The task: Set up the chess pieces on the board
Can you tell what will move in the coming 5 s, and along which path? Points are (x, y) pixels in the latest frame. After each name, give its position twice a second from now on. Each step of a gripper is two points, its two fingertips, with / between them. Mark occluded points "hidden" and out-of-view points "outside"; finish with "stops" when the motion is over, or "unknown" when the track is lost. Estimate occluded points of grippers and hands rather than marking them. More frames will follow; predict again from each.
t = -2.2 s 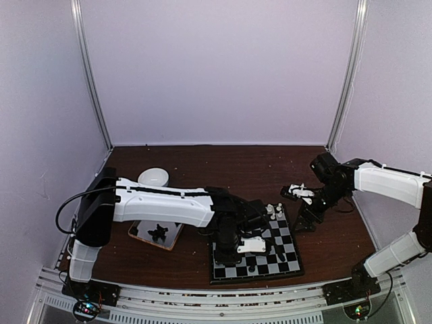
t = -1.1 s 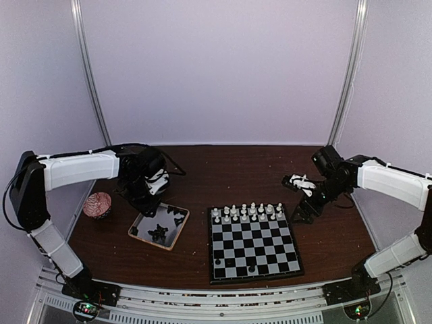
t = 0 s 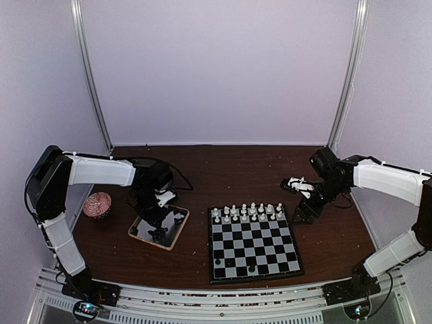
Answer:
black pawn: (159, 227) (184, 212) (206, 212) (223, 235) (240, 259) stops
robot's left gripper: (157, 225)/(159, 226) (166, 208)/(167, 208) (229, 221)/(230, 222) (238, 253)/(238, 255) (241, 259)/(240, 261) (240, 262)/(240, 264) (241, 262)/(241, 263) (241, 261)/(241, 263) (242, 254)/(243, 262) (208, 210)/(212, 222) (156, 217)/(161, 221)
robot's right gripper: (291, 222)/(299, 207) (291, 223)/(299, 208) (296, 219)/(306, 205) stops

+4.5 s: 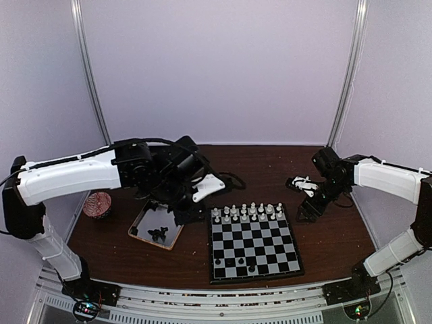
black knight: (155, 237) (155, 237) (155, 237) (155, 237) (155, 237) (154, 237) (173, 225) hidden hidden hidden (232, 270)
robot's left gripper: (201, 209)/(206, 219) (156, 218)/(160, 222) (151, 230)/(157, 236) (153, 230)/(158, 235) (154, 233)/(156, 235) (153, 234)/(154, 236) (165, 216)/(166, 217) (228, 254)/(228, 255) (232, 262)/(232, 264) (232, 272)/(232, 273) (232, 271)/(232, 273)

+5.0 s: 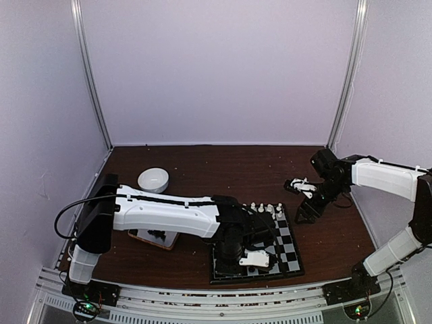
black pawn: (163, 238) (163, 238) (163, 238) (163, 238) (163, 238) (163, 238) (163, 238) (163, 238) (164, 235) (205, 211) (233, 235)
robot's left gripper: (232, 271)/(232, 273) (234, 269)/(233, 272) (229, 265)/(228, 272) (181, 207)/(186, 216) (162, 221)/(167, 225) (161, 228)/(168, 232) (161, 231)/(166, 234) (160, 234)/(164, 237) (163, 233)/(165, 234) (208, 211)/(209, 212) (247, 238)/(247, 239)

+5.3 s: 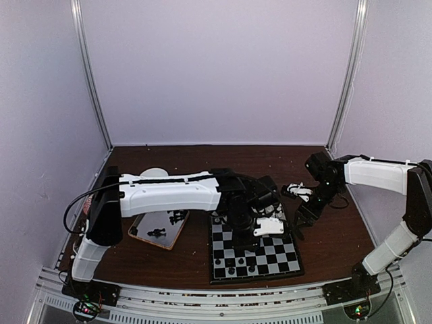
black pawn: (251, 250) (250, 256) stops
robot's left gripper: (253, 249)/(253, 251) (250, 256)/(250, 257) (250, 257)/(250, 259) (249, 259)/(249, 261) (250, 259)/(250, 262) (251, 258)/(251, 263) (247, 249)/(247, 256) (223, 205)/(224, 213) (143, 209)/(149, 215) (153, 208)/(158, 212) (172, 205)/(176, 209)
robot's right gripper: (295, 226)/(303, 213) (295, 226)/(303, 213) (295, 226)/(303, 213) (295, 226)/(303, 213) (295, 226)/(303, 213) (296, 227)/(304, 214) (296, 227)/(304, 214) (294, 230)/(304, 214) (298, 202)/(312, 185) (295, 194)/(302, 186) (293, 197)/(299, 190)

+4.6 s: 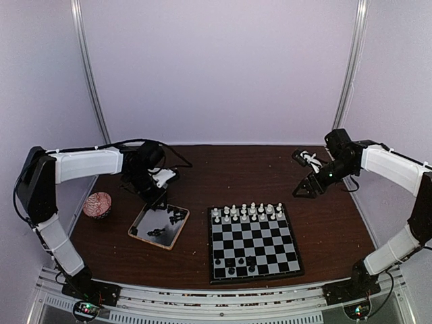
tall black chess piece: (178, 219) (178, 219) (178, 219) (178, 219) (182, 207) (202, 187) (230, 185) (235, 185) (239, 186) stops
robot's left gripper: (161, 205)/(165, 208) (173, 209)/(177, 213) (175, 215)/(178, 219) (175, 216)/(178, 221) (175, 213)/(177, 216) (200, 186)/(202, 189) (229, 190)/(231, 193) (234, 189)/(236, 191) stops
robot's right gripper: (294, 195)/(301, 187) (293, 199)/(299, 192) (292, 202)/(298, 195) (292, 202)/(298, 195) (292, 200)/(298, 194) (270, 176)/(274, 168) (243, 184)/(246, 178) (238, 183)/(240, 180) (236, 186)/(239, 182) stops

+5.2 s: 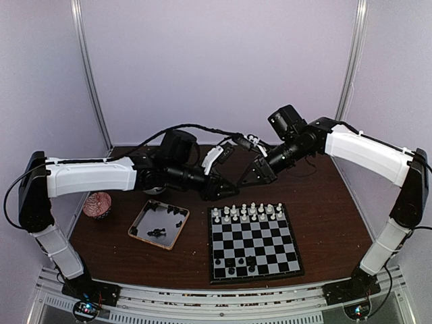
tall black chess piece: (239, 186) (261, 198) (263, 251) (262, 264) (262, 267) stops
robot's left gripper: (234, 188)/(238, 192) (182, 150)/(192, 155) (150, 149)/(161, 154) (149, 148)/(160, 154) (149, 148)/(160, 153) (149, 148)/(160, 154) (149, 148)/(161, 154) (149, 149)/(161, 154) (145, 170)/(155, 174) (147, 212)/(157, 216) (147, 231)/(155, 237)
robot's right gripper: (239, 184)/(240, 183) (264, 196)/(265, 193) (265, 251)/(264, 248) (262, 264)/(261, 261) (263, 268)/(262, 265) (263, 269)/(262, 266) (263, 270)/(261, 266) (266, 267)/(262, 254) (276, 209)/(279, 199) (279, 201)/(282, 193) (278, 201)/(281, 194)

